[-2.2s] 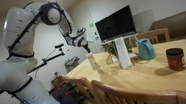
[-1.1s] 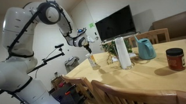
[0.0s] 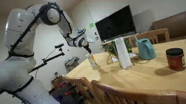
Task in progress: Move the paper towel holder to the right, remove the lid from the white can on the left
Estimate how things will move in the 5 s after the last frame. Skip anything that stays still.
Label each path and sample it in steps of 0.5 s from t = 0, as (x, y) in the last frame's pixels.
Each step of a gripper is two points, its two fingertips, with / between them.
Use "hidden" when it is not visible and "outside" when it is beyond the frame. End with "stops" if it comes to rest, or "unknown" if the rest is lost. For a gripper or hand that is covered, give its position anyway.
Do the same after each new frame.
gripper: (87, 50)/(91, 54) (87, 50)/(91, 54) (87, 50)/(90, 53) (86, 50)/(90, 53) (87, 50)/(90, 53) (87, 50)/(91, 53) (87, 50)/(90, 53) (86, 50)/(90, 53) (87, 50)/(90, 52) (90, 49)/(93, 52) (94, 52)/(94, 55)

